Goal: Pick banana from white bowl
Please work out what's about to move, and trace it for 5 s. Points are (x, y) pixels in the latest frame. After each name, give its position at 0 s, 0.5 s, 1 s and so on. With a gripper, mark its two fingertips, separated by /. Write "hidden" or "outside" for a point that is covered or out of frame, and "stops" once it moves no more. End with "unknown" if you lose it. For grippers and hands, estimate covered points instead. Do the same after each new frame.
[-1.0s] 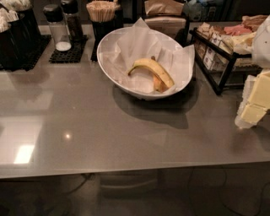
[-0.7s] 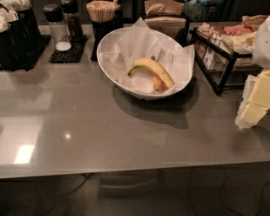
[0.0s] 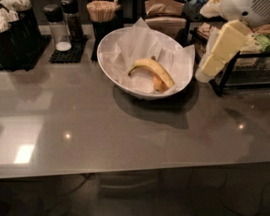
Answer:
robot gripper: (201, 79)/(202, 67) (198, 67)/(198, 55) (175, 60)/(176, 49) (163, 56)/(163, 46) (153, 59)/(153, 49) (144, 64)/(145, 55) (139, 68)/(140, 59) (135, 72)/(136, 62) (132, 76)/(133, 65) (132, 78)/(133, 67) (132, 79)/(133, 69)

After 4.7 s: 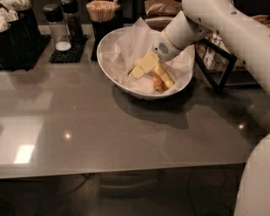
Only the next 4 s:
yellow banana: (154, 71) (153, 71) (154, 73) (155, 75) (158, 74) (160, 72) (168, 75) (179, 81) (190, 87)
small orange-tinted banana: (158, 77) (158, 78) (158, 80) (158, 83) stops
robot gripper: (132, 79)/(133, 68) (133, 79)/(134, 69) (134, 78)/(134, 71) (135, 76)/(136, 71) (139, 73)/(139, 68) (142, 69)/(143, 64) (153, 70)/(153, 65) (168, 73)/(168, 67) (182, 76)/(182, 70)

